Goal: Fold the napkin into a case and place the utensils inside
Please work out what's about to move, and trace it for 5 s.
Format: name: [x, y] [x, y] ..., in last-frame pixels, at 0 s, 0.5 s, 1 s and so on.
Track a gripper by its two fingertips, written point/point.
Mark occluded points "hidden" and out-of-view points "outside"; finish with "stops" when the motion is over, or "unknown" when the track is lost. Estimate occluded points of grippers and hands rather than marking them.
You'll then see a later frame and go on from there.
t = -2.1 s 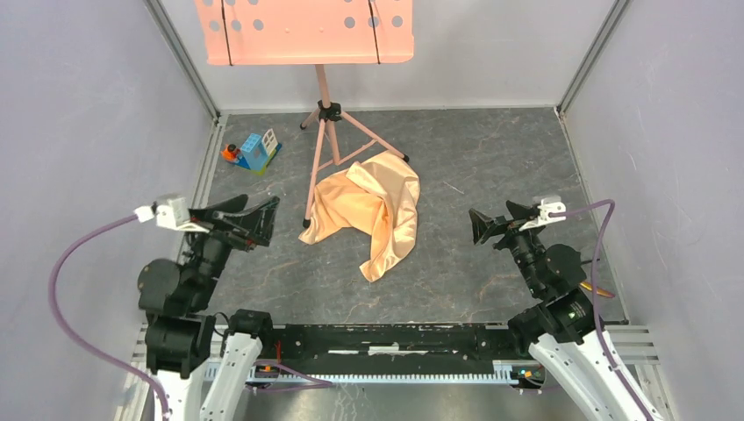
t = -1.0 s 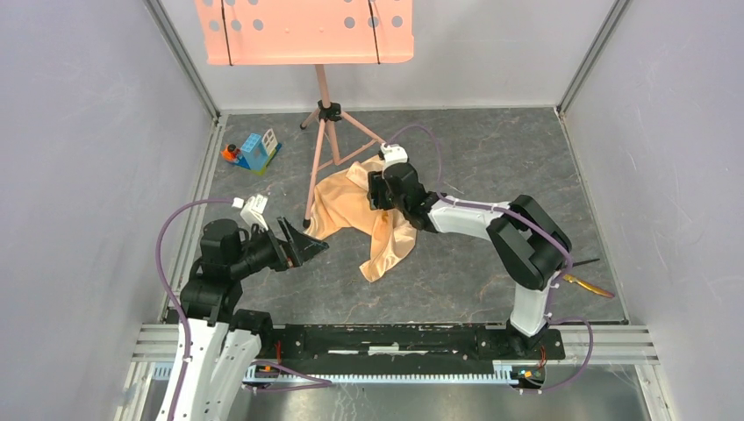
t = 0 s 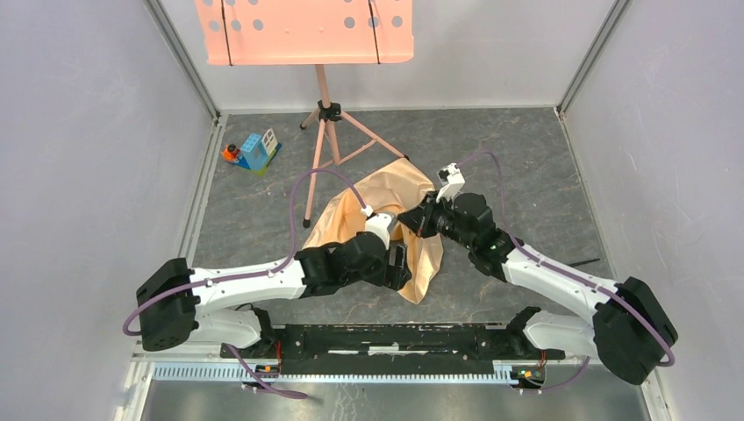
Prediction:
peach satin napkin: [382, 224] [389, 228] [394, 239] [395, 235] [397, 231] [397, 215] [398, 163] [414, 216] [412, 235] [419, 239] [436, 239]
pink music stand: [319, 84] [319, 84] [319, 84] [319, 84] [319, 84] [319, 81] [322, 68] stops
robot's left gripper: [385, 265]/[410, 273] [345, 240]/[370, 240] [337, 259]/[363, 249] [350, 276]/[372, 266] [361, 278]/[372, 273] [367, 238]/[367, 238] [368, 130]/[368, 130] [358, 262]/[358, 262] [347, 275]/[347, 275] [358, 280]/[358, 280] [386, 288]/[386, 288]
robot's right gripper: [399, 216]/[399, 216] [378, 249]/[381, 244] [419, 248]/[441, 238] [439, 280]/[459, 278] [441, 294]/[459, 290] [464, 249]/[464, 249] [494, 144]/[494, 144] [457, 262]/[457, 262] [440, 290]/[451, 286] [457, 201]/[479, 201] [467, 208]/[483, 210]

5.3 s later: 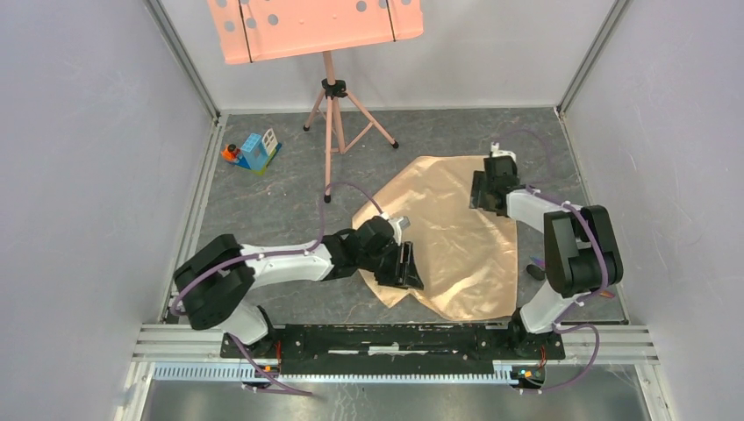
peach satin napkin: [448, 238] [441, 245] [441, 245] [436, 244] [444, 260] [446, 264] [446, 264] [445, 261] [423, 240] [417, 231] [417, 230]
robot's left gripper: [409, 285]/[422, 286] [342, 246]/[368, 244] [303, 248]/[332, 241] [298, 221]/[329, 214] [342, 222]/[370, 218] [400, 237]/[419, 238] [416, 260]/[431, 263] [417, 239]/[417, 239] [366, 178]/[390, 187] [369, 195]/[398, 204] [368, 241]/[395, 246]
robot's right gripper: [477, 202]/[500, 205] [402, 183]/[429, 189] [390, 183]/[417, 189] [404, 189]/[404, 189] [431, 229]/[431, 229] [429, 241]/[436, 238] [433, 240]/[438, 238] [437, 232]/[452, 231] [450, 231]/[471, 233] [450, 230]/[472, 230] [474, 236]/[501, 240]

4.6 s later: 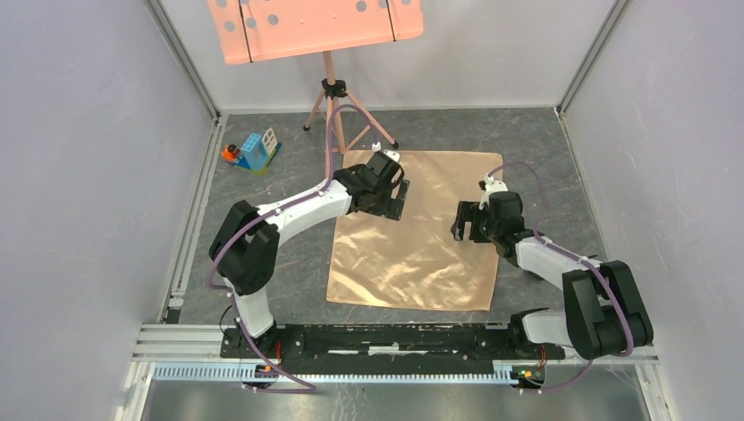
peach satin napkin: [417, 230] [417, 230] [415, 231] [396, 226] [385, 223] stops
robot's left gripper: [368, 207]/[396, 214] [367, 243]/[394, 247] [369, 241]/[396, 246] [365, 238]/[392, 242] [371, 253]/[395, 255] [383, 248]/[410, 251] [376, 254]/[379, 254] [384, 253]/[385, 253] stops
robot's right gripper: [453, 228]/[479, 228] [477, 242]/[504, 247] [479, 253]/[484, 254] [401, 228]/[418, 232] [389, 229]/[394, 234] [390, 224]/[391, 225] [407, 225]/[422, 228] [406, 272]/[413, 262] [412, 277]/[418, 268] [406, 267]/[412, 261] [405, 267]/[409, 262]

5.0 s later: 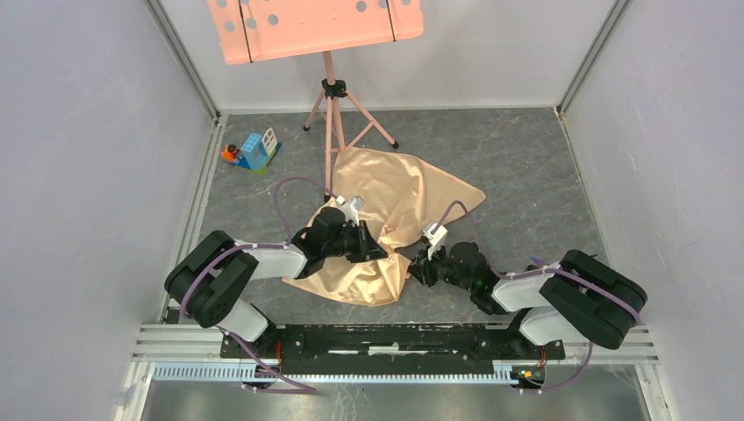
peach satin napkin: [381, 221] [384, 222] [394, 227] [399, 232] [405, 233] [409, 226] [413, 220] [415, 216] [417, 218] [423, 221] [427, 225]
robot's left gripper: [387, 254]/[387, 254] [371, 240]/[385, 239] [356, 239]/[373, 236] [352, 239]/[370, 235] [351, 240]/[370, 236] [352, 241]/[372, 236] [359, 239]/[378, 230] [364, 230]/[384, 222] [360, 244]/[381, 236] [368, 259]/[390, 253] [356, 234]/[380, 230]
robot's right gripper: [404, 266]/[406, 263] [433, 260]/[433, 260] [469, 298]/[469, 298] [447, 313]/[456, 304] [441, 243]/[469, 237] [451, 207]/[476, 205] [449, 179]/[472, 175] [445, 183]/[471, 177] [447, 227]/[467, 223] [465, 237]/[488, 235] [486, 226]/[520, 229]

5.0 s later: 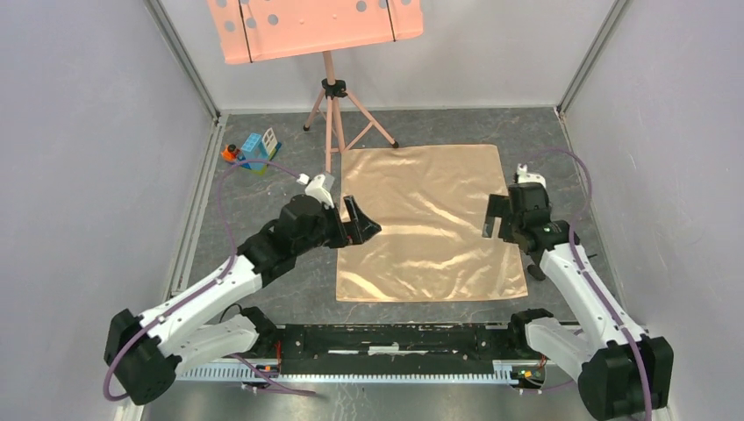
robot's left gripper: [354, 230]/[378, 227] [344, 231]/[370, 232] [344, 231]/[370, 233] [345, 233]/[371, 235] [344, 234]/[371, 236] [339, 245]/[366, 244] [334, 302]/[350, 291] [340, 300]/[352, 288] [349, 304]/[358, 294] [345, 277]/[345, 277] [308, 185]/[308, 185]
robot's right gripper: [490, 228]/[523, 233] [519, 285]/[530, 291] [513, 294]/[524, 299] [515, 288]/[528, 294] [515, 285]/[527, 292] [520, 284]/[520, 284] [521, 282]/[521, 282] [519, 275]/[519, 275] [518, 274]/[518, 274] [498, 258]/[498, 258] [554, 209]/[554, 209]

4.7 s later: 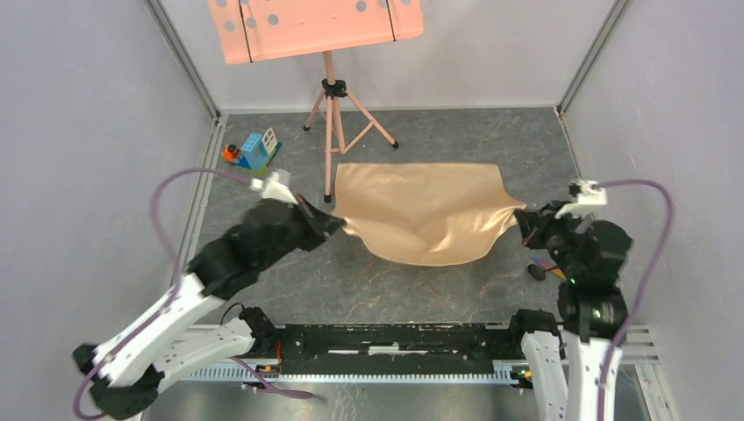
peach satin napkin: [424, 210] [428, 231] [429, 231] [427, 218] [424, 205] [406, 167] [418, 193] [432, 222] [432, 222] [430, 225] [430, 236]
robot's left gripper: [344, 221]/[344, 221] [303, 160]/[303, 160] [348, 131]/[348, 131] [366, 147]/[366, 147] [379, 135]/[379, 135] [298, 126]/[298, 126] [258, 138]/[258, 138] [349, 126]/[349, 126] [365, 154]/[365, 154] [360, 177]/[360, 177] [350, 247]/[350, 247]
robot's right gripper: [516, 210]/[516, 210] [571, 186]/[571, 186] [524, 158]/[524, 158] [505, 158]/[505, 158] [510, 153]/[510, 153] [545, 150]/[545, 150] [597, 160]/[597, 160] [527, 160]/[527, 160] [500, 164]/[500, 164] [502, 189]/[502, 189] [509, 239]/[509, 239]

